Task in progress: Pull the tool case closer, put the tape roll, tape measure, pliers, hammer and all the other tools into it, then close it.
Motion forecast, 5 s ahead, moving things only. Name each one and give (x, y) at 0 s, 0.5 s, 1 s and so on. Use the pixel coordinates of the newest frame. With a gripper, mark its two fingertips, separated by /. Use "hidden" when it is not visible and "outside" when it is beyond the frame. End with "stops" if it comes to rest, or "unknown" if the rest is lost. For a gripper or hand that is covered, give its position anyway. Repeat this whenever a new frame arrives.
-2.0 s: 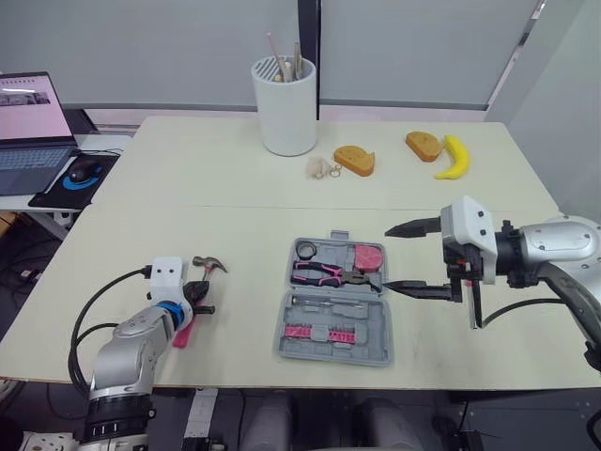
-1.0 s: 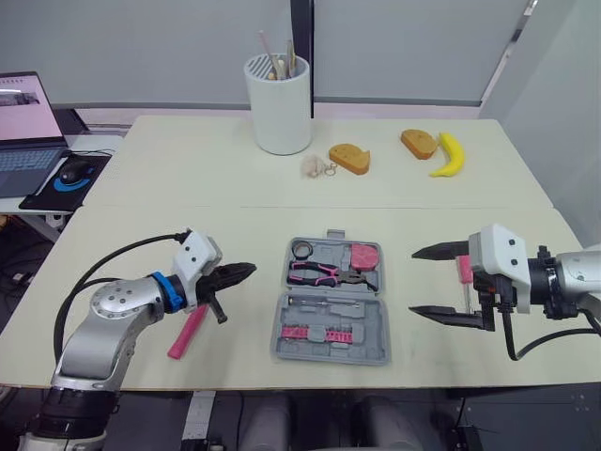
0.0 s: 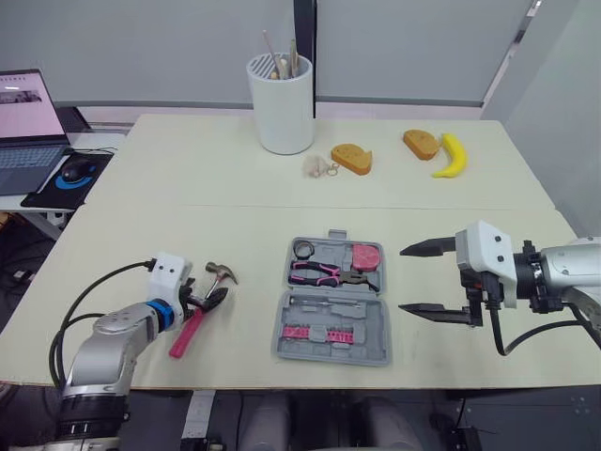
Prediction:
pink-handled hammer: (202, 306) (202, 306) (202, 296) (239, 285) (311, 304) (339, 322) stops
left gripper: (195, 279)/(228, 288) (204, 287)/(218, 291) (211, 278)/(219, 281) (253, 272)/(258, 277) (329, 301)/(331, 307) (359, 321)/(360, 327) (349, 319)/(351, 324) (341, 316)/(343, 321) (333, 314)/(335, 317) (328, 311)/(330, 315) (327, 309)/(328, 313)
right gripper: (399, 253)/(397, 306) (399, 251)/(396, 303) (402, 251)/(398, 302) (417, 257)/(411, 308) (441, 269)/(432, 320) (449, 278)/(441, 330) stops

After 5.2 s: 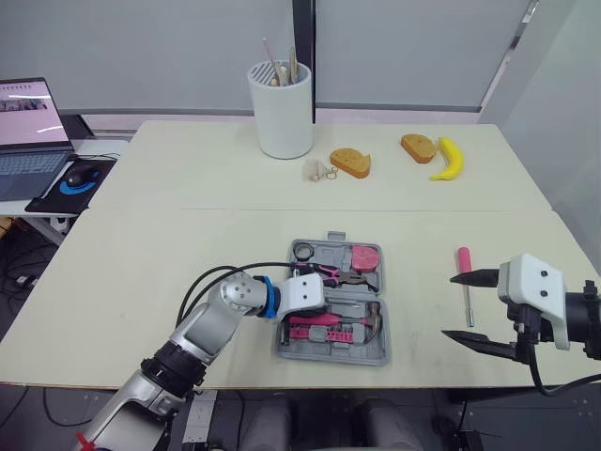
pink-handled screwdriver: (468, 284) (468, 284) (468, 284) (468, 284) (468, 284) (465, 280) (461, 276) (458, 271) (386, 303) (329, 340) (324, 348)
left gripper: (326, 308)/(328, 312) (270, 292)/(284, 304) (214, 276)/(240, 296) (224, 271)/(245, 303) (276, 262)/(283, 310) (292, 260)/(295, 310) (297, 259)/(299, 309) (302, 258)/(303, 308) (267, 292)/(260, 343) (256, 315)/(245, 368) (252, 321)/(240, 376)
right gripper: (449, 280)/(441, 331) (469, 266)/(453, 312) (490, 252)/(465, 293) (512, 260)/(478, 292) (496, 290)/(469, 286) (483, 290)/(463, 282) (474, 282)/(460, 280) (465, 275)/(457, 277) (389, 299)/(384, 306) (337, 337)/(335, 343) (329, 344)/(327, 351)

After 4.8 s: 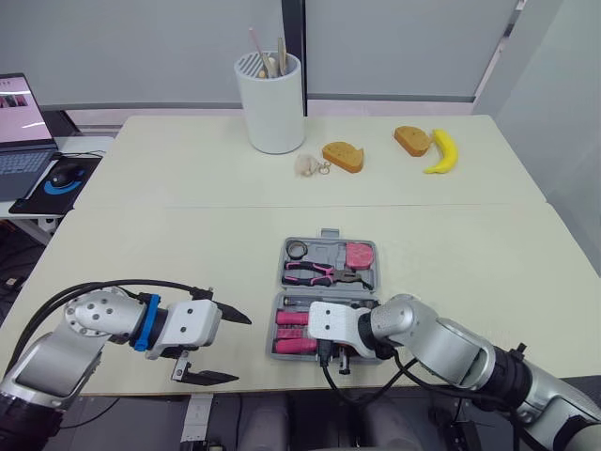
pink-handled hammer: (330, 320) (330, 320) (330, 320) (330, 320) (330, 320) (330, 320) (330, 320) (332, 329) (331, 338) stops
pink-handled screwdriver: (325, 348) (323, 349) (323, 349) (324, 349) (325, 349) (325, 349) (324, 348) (330, 360) (329, 370) stops
grey tool case: (328, 301) (328, 301) (328, 301) (328, 301) (328, 301) (328, 301) (328, 301) (330, 309) (330, 318) stops
black tape roll: (296, 251) (296, 251) (296, 251) (297, 250) (299, 249) (299, 249) (299, 249) (292, 259) (292, 266) stops
pink tape measure: (358, 256) (358, 256) (358, 256) (360, 256) (362, 256) (362, 256) (362, 256) (355, 260) (356, 267) stops
pink and black pliers: (320, 275) (320, 275) (320, 275) (322, 275) (323, 274) (323, 274) (323, 274) (319, 284) (319, 291) stops
left gripper: (252, 323)/(239, 378) (252, 319)/(240, 373) (253, 315)/(243, 368) (249, 298)/(249, 346) (250, 285)/(256, 322) (265, 292)/(266, 295) (282, 287)/(283, 289) (285, 300)/(285, 302) (284, 307)/(285, 309) stops
right gripper: (329, 344)/(327, 350) (329, 343)/(327, 352) (309, 333)/(308, 336) (321, 321)/(320, 324) (340, 309)/(339, 312) (389, 297)/(388, 300) (376, 293)/(375, 295) (372, 296)/(371, 298) (372, 304)/(372, 306) stops

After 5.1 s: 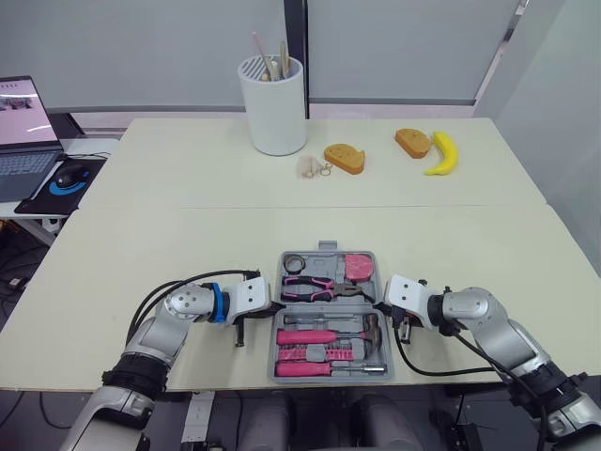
pink-handled hammer: (331, 336) (331, 336) (331, 336) (331, 336) (332, 337) (333, 337) (333, 337) (333, 337) (325, 338) (317, 339) (313, 339)
pink-handled screwdriver: (329, 369) (329, 370) (329, 370) (329, 370) (330, 371) (332, 371) (332, 371) (331, 371) (324, 372) (317, 373) (313, 373)
grey tool case: (331, 317) (331, 317) (331, 317) (331, 317) (332, 317) (333, 319) (333, 319) (333, 319) (324, 318) (315, 318) (310, 317)
black tape roll: (294, 264) (294, 264) (294, 264) (294, 264) (295, 265) (296, 266) (296, 266) (295, 266) (283, 267) (272, 267) (263, 268)
pink tape measure: (358, 267) (358, 267) (358, 267) (358, 267) (359, 268) (361, 269) (361, 269) (360, 269) (349, 266) (339, 263) (335, 262)
pink and black pliers: (320, 289) (320, 289) (320, 289) (320, 289) (321, 290) (323, 291) (323, 291) (322, 291) (312, 292) (302, 292) (297, 292)
left gripper: (285, 304)/(285, 306) (285, 306)/(285, 308) (285, 306)/(285, 308) (258, 314)/(259, 317) (275, 333)/(276, 336) (318, 352)/(319, 356) (320, 354)/(321, 358) (324, 355)/(324, 359) (317, 357)/(318, 361) (311, 359)/(311, 363) (307, 360)/(308, 364)
right gripper: (373, 304)/(372, 306) (373, 304)/(372, 306) (373, 304)/(372, 306) (400, 297)/(399, 299) (411, 291)/(410, 294) (407, 287)/(406, 290) (401, 273)/(396, 278) (362, 264)/(361, 268) (349, 266)/(347, 268) (336, 268)/(332, 268) (330, 258)/(320, 263)

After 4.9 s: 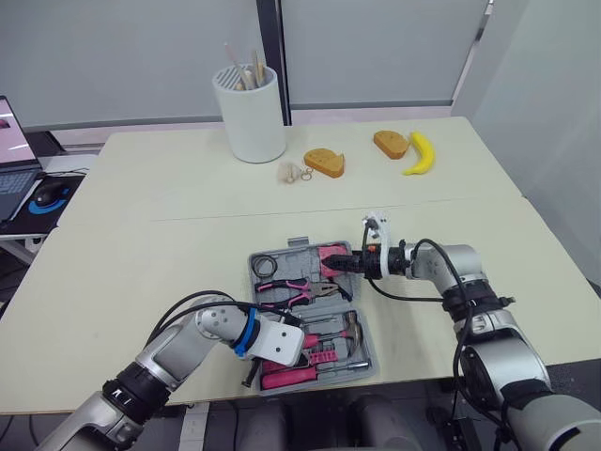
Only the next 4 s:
grey tool case: (310, 317) (311, 320) (317, 331) (323, 343) (326, 349) stops
black tape roll: (264, 267) (263, 275) (267, 288) hidden hidden hidden hidden hidden hidden
pink tape measure: (333, 260) (341, 268) (351, 283) hidden hidden hidden hidden hidden hidden
left gripper: (307, 360)/(308, 364) (297, 364)/(298, 367) (254, 374)/(255, 378) (244, 353)/(245, 356) (258, 347)/(259, 351) (268, 345)/(268, 349) (261, 338)/(261, 343) (240, 326)/(241, 330) (227, 319)/(229, 322)
right gripper: (328, 265)/(321, 261) (334, 247)/(318, 274) (344, 268)/(337, 308) (391, 303)/(391, 345) (393, 333)/(395, 356) (384, 341)/(385, 349) (395, 335)/(396, 343) (421, 322)/(420, 328) (436, 314)/(435, 319)

